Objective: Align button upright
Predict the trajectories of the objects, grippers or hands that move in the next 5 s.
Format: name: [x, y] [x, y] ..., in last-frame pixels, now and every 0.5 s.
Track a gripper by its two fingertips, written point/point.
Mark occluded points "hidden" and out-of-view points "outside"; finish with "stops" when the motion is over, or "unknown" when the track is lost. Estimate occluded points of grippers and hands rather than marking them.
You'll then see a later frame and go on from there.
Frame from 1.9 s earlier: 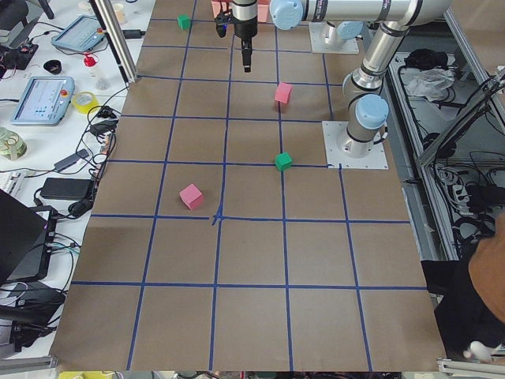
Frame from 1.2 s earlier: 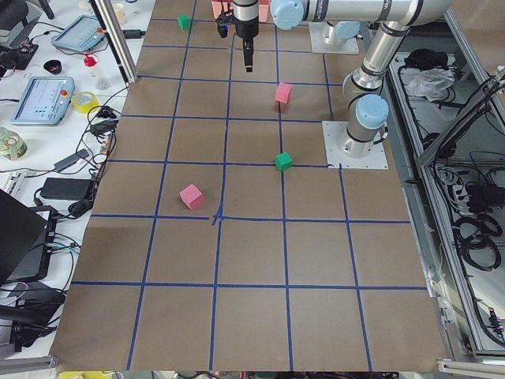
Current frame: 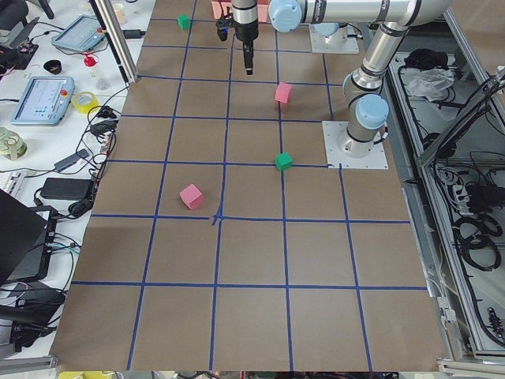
robot's right gripper: outside outside outside [239, 1]/outside [239, 3]/outside [239, 5]/outside [240, 7]/outside [240, 7]/[239, 3] [237, 1]/outside outside outside

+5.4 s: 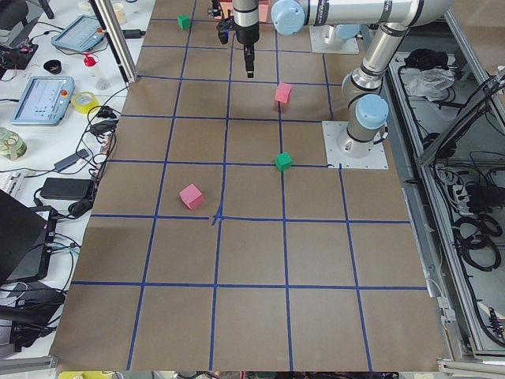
yellow-capped push button: hidden [224, 64] [224, 69] [224, 78] stops
robot's left gripper: [251, 78]/[250, 62] [250, 82]/[248, 65] [249, 85]/[247, 69] [250, 86]/[247, 69] [250, 87]/[247, 71] [245, 90]/[243, 73] [233, 89]/[232, 71] [230, 87]/[230, 70] [225, 84]/[226, 68] [227, 84]/[227, 69] [229, 86]/[229, 71]
robot's right gripper: [217, 18]/[216, 13] [223, 59]/[222, 54] [223, 79]/[222, 74] [224, 83]/[223, 77] [224, 77]/[222, 67] [216, 32]/[213, 22] outside outside outside outside outside

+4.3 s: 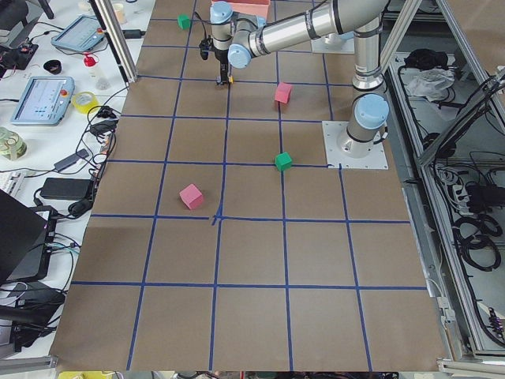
yellow-capped push button: [224, 81] [224, 81] [224, 81] [224, 80] [225, 80] [225, 80] [228, 75] [232, 69] [237, 62] [236, 65] [236, 68]
robot's left gripper: [226, 83]/[226, 68] [229, 85]/[229, 70] [229, 87]/[229, 72] [233, 85]/[233, 73] [235, 82]/[235, 76] [236, 80]/[234, 74] [237, 65]/[232, 59] [241, 55]/[234, 50] [243, 59]/[235, 54] [242, 62]/[234, 58] [240, 61]/[232, 58]

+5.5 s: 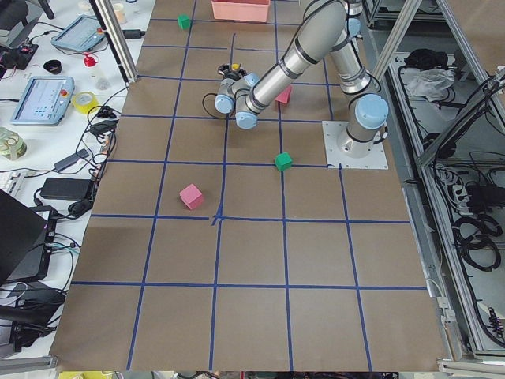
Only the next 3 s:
robot's left gripper: [240, 64]/[233, 62] [241, 65]/[232, 63] [242, 68]/[227, 64] [227, 68]/[208, 62] [214, 76]/[199, 60] [218, 93]/[213, 75] [232, 80]/[230, 64]

